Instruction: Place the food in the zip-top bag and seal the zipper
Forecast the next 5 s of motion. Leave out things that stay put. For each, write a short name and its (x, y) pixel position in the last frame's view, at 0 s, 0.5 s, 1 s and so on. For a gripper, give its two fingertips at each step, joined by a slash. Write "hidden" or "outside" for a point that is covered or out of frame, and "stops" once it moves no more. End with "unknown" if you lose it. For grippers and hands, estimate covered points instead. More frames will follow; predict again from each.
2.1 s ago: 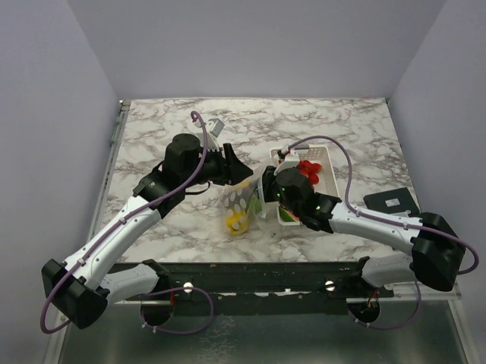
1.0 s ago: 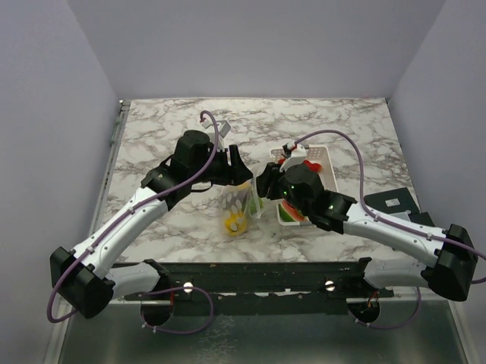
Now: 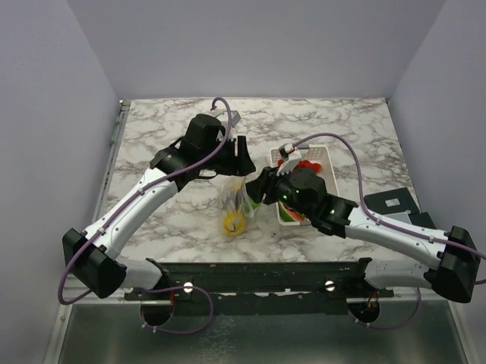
clear dotted zip-top bag: (238, 203) (237, 203) (235, 201) (233, 195) (226, 178) (225, 182) (226, 186) stops
bunch of red fruit: (301, 176) (301, 176) (301, 176) (301, 176) (301, 176) (301, 176) (301, 176) (301, 176) (298, 175) (298, 162) (288, 157)
yellow bell pepper: (233, 223) (232, 223) (230, 223) (224, 221) (211, 201) (214, 202) (216, 206) stops
yellow lemon: (238, 186) (236, 185) (234, 184) (233, 184) (223, 164) (229, 168) (231, 171) stops
round green fruit: (251, 203) (249, 203) (246, 203) (241, 200) (230, 181) (233, 183) (235, 186) stops
purple eggplant: (235, 201) (232, 201) (228, 200) (224, 198) (214, 180) (217, 179) stops
robot's left gripper: (241, 166)/(255, 168) (232, 168)/(243, 171) (231, 170)/(231, 170) (220, 164)/(220, 164) (215, 146)/(215, 146) (216, 153)/(216, 153) stops
robot's right gripper: (243, 185)/(252, 183) (234, 184)/(244, 181) (229, 183)/(240, 180) (248, 178)/(261, 174) (277, 157)/(293, 154) (280, 158)/(297, 154) (280, 160)/(296, 156) (285, 160)/(297, 156) (292, 159)/(293, 159) (302, 144)/(303, 144) (303, 134)/(304, 134)

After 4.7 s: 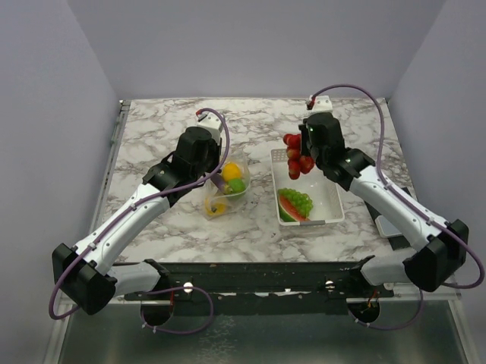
bunch of red fruit: (299, 155) (280, 159) (259, 162) (242, 164) (236, 169) (233, 174) (230, 180) (230, 181) (231, 181) stops
robot's right gripper: (305, 138)/(306, 138) (294, 138)/(295, 137) (274, 142)/(274, 141) (252, 144)/(252, 144) (247, 150)/(248, 150) (243, 156)/(243, 156) (239, 164)/(239, 164) (235, 162)/(235, 162) (236, 162)/(237, 162) (234, 157)/(239, 156) (233, 159)/(250, 156)

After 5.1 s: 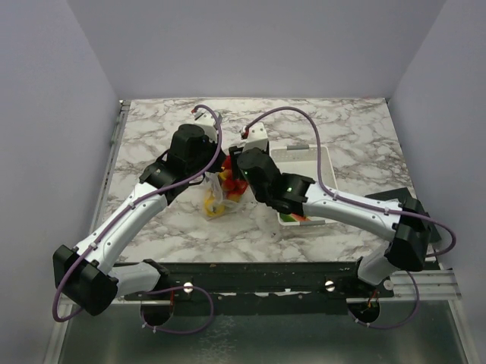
robot's left gripper: (225, 155)/(225, 155) (225, 155)/(225, 155) (225, 155)/(225, 155) (214, 151)/(214, 151) (208, 144)/(208, 144) (213, 156)/(213, 156) (217, 156)/(217, 156) (219, 161)/(219, 161) stops
robot's right gripper: (234, 158)/(251, 154) (242, 170)/(257, 167) (252, 180)/(252, 180) (246, 162)/(246, 162) (247, 160)/(247, 160) (248, 168)/(249, 167) (253, 163)/(270, 159) (287, 175)/(306, 171) (293, 192)/(316, 190) (291, 196)/(313, 195) (288, 200)/(308, 198)

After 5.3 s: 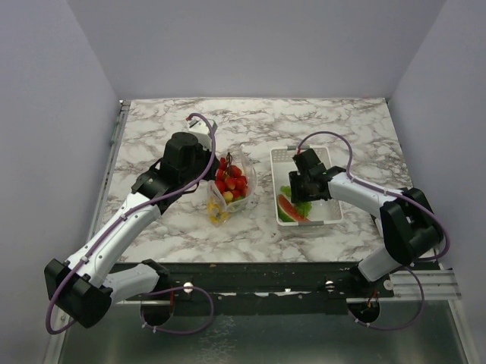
bunch of green grapes: (297, 200) (297, 188) (296, 176) (287, 167) (259, 165) (245, 171) (236, 179) (235, 186) (235, 186) (232, 187) (231, 192)
robot's right gripper: (294, 200)/(304, 199) (301, 194)/(301, 194) (304, 178)/(304, 178) (293, 162)/(293, 162) (263, 162)/(263, 162) (244, 172)/(244, 172) (236, 176)/(236, 176) (232, 184)/(232, 184) (230, 184)/(230, 184) (229, 180)/(238, 176) (244, 170)/(260, 164)

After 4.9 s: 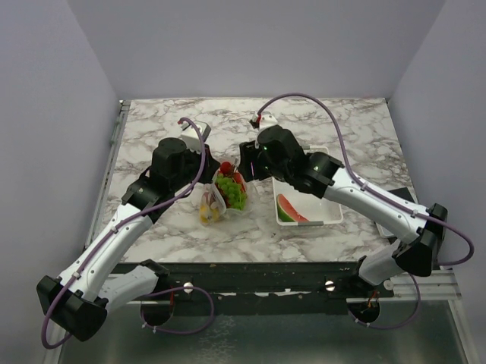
watermelon slice: (289, 210) (289, 210) (289, 210) (289, 210) (289, 210) (292, 209) (295, 207) (294, 198) (290, 183) (277, 185) (258, 199)
robot's right gripper: (240, 168)/(256, 163) (270, 184)/(290, 179) (287, 202)/(308, 197) (287, 212)/(306, 208) (282, 214)/(301, 209) (285, 211)/(304, 208) (288, 207)/(300, 206) (289, 198)/(302, 196) (282, 178)/(295, 176) (271, 189)/(280, 183) (250, 207)/(257, 197)

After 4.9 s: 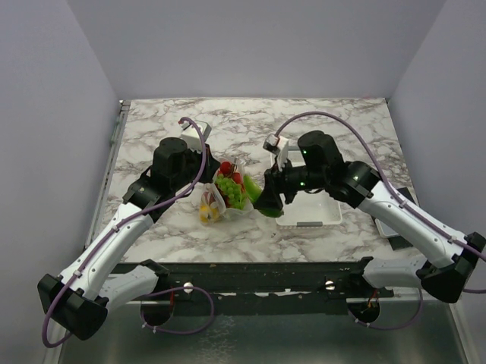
watermelon slice: (261, 197) (250, 202) (240, 196) (238, 193) (238, 194) (238, 197) (238, 197) (238, 197) (236, 198) (235, 200) (233, 201)
robot's right gripper: (256, 204)/(262, 194) (243, 210)/(250, 200) (235, 204)/(243, 194) (230, 202)/(240, 190) (227, 200)/(240, 186) (246, 188)/(262, 177) (257, 194)/(269, 189) (255, 194)/(264, 191) (254, 193)/(259, 191) (251, 197)/(255, 195) (248, 202)/(251, 201)

